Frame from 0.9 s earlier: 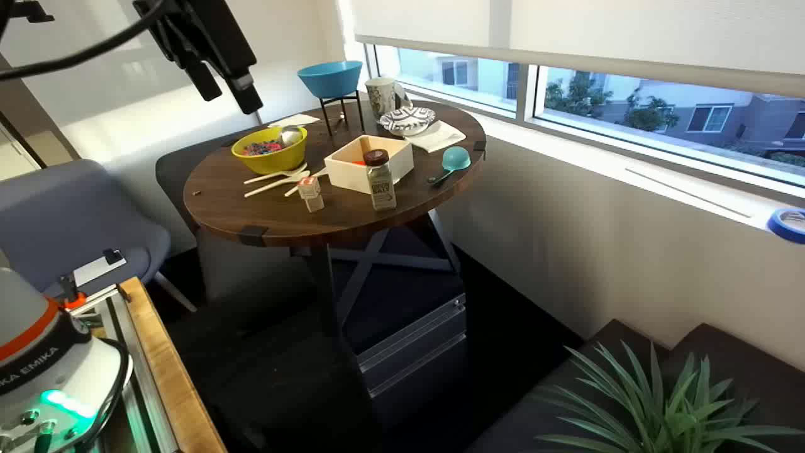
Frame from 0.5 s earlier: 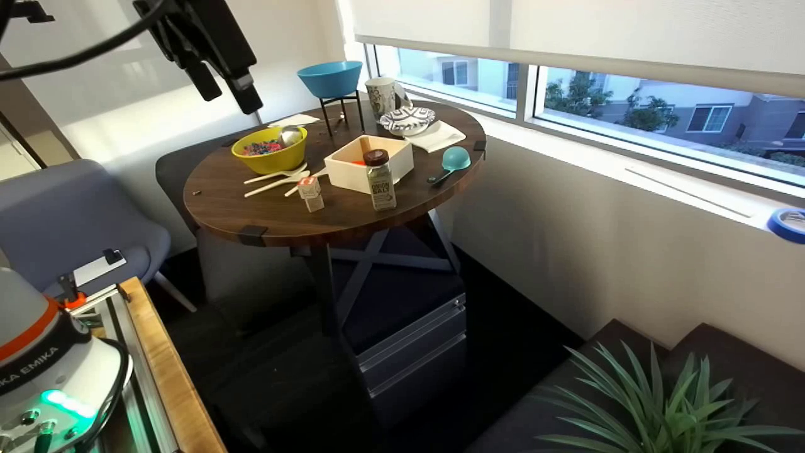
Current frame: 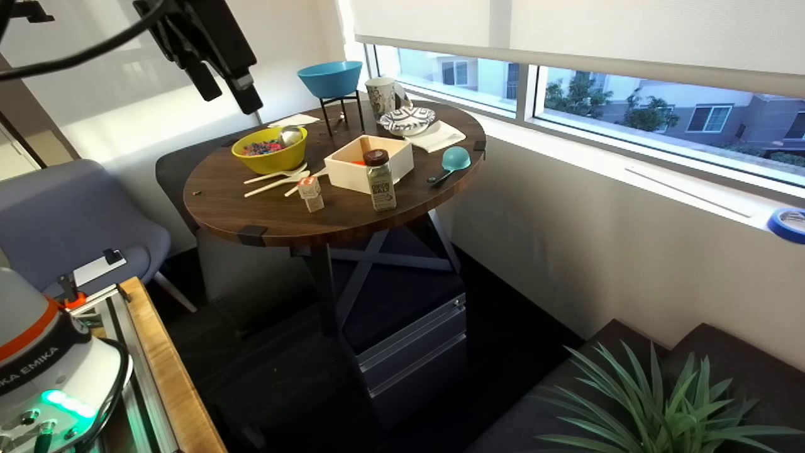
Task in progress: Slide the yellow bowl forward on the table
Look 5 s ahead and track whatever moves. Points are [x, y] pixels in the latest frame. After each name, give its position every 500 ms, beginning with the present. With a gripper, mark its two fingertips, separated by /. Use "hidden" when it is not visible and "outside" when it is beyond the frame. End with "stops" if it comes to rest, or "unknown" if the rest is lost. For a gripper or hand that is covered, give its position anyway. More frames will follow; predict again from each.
yellow bowl: [270, 150] [270, 150] [270, 150] [270, 150] [270, 150] [270, 150] [270, 150] [271, 150] [273, 149] [277, 148] [288, 146]
gripper: [254, 110]/[216, 100] [255, 107]/[217, 99] [261, 104]/[226, 105] [288, 106]/[253, 109] [314, 113]/[280, 114] [316, 113]/[281, 114] [319, 124]/[285, 122] [322, 141]/[300, 139] [313, 147]/[304, 146] [312, 144]/[308, 144] [323, 140]/[319, 140]

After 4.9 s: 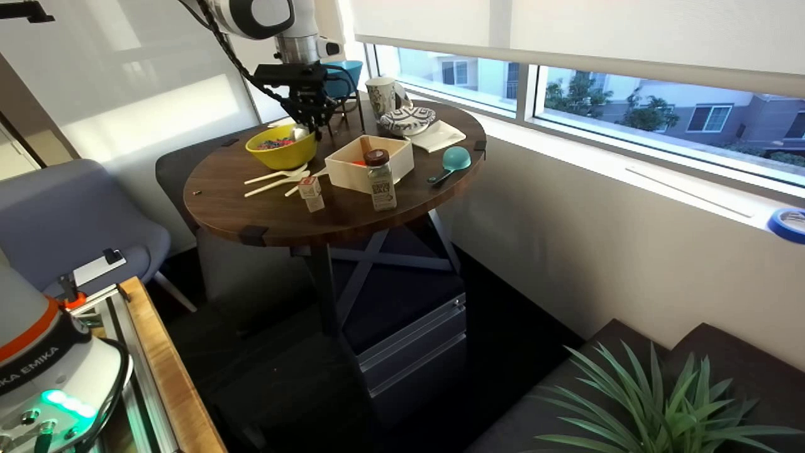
yellow bowl: [283, 147] [303, 143] [318, 140] [327, 140] stops
gripper: [319, 141]/[315, 141] [339, 134]/[335, 134] [355, 130]/[351, 130] [367, 129]/[362, 130] [378, 127]/[353, 130] [372, 107]/[337, 115] [332, 111]/[296, 123] [296, 118]/[263, 136] [288, 120]/[257, 138] [286, 117]/[253, 133] [271, 90]/[239, 102]

